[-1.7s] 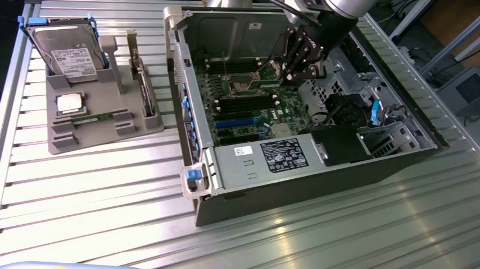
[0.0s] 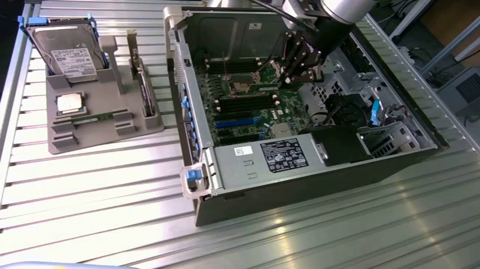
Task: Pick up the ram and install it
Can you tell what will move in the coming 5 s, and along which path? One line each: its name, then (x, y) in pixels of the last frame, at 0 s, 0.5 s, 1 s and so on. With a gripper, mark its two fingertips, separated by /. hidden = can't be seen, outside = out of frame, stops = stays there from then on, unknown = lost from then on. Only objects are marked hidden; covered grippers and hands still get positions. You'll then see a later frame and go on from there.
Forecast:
green RAM stick: (276, 88) (274, 90) (271, 92) (267, 94) (265, 94) (258, 96) (254, 97) (252, 98) stops
gripper: (280, 84)/(281, 85) (279, 86)/(280, 88) (275, 88)/(275, 90) (272, 91)/(273, 93) (271, 92)/(272, 94) (265, 93)/(266, 95) (260, 96)/(261, 97) (259, 96)/(259, 97) (257, 97)/(258, 98) stops

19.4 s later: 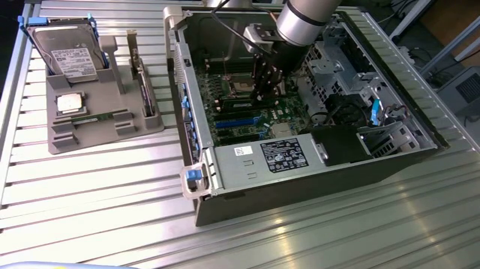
gripper: (253, 101)/(255, 104) (254, 99)/(255, 103) (255, 96)/(257, 100) (259, 96)/(259, 96) (272, 95)/(272, 95) (285, 94)/(285, 94) (292, 93)/(292, 93) (299, 93)/(299, 93) (302, 93)/(302, 93) (306, 86)/(306, 86) (312, 77)/(312, 77)

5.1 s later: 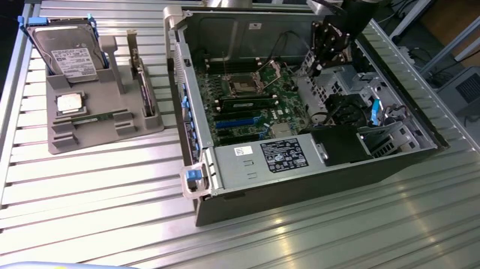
gripper: (313, 75)/(313, 75) (316, 69)/(316, 69) (316, 68)/(316, 69) (310, 71)/(310, 71) (306, 74)/(306, 74) (298, 80)/(298, 80) (290, 86)/(290, 87) (284, 92)/(284, 92) (281, 96)/(281, 96) (278, 99)/(278, 99) (278, 99)/(278, 99)

